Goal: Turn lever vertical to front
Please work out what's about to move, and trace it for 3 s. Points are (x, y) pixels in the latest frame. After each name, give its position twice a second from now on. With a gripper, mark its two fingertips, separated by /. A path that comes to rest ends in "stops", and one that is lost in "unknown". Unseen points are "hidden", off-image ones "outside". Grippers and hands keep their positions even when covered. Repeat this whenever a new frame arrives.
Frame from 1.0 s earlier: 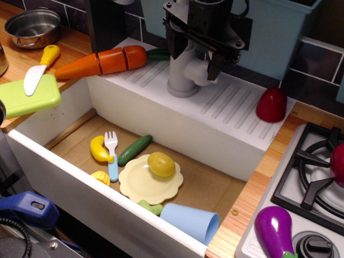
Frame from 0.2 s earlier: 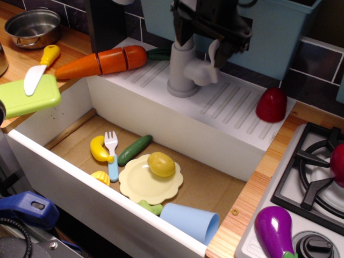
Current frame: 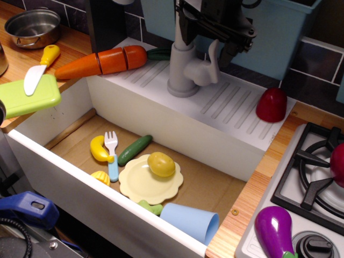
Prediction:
black robot gripper: (187, 45)/(222, 68) (199, 48)/(222, 61) (207, 49)/(219, 55) (203, 60)/(213, 65) (192, 87)/(202, 90) (186, 105)/(199, 110) (176, 118)/(206, 131)

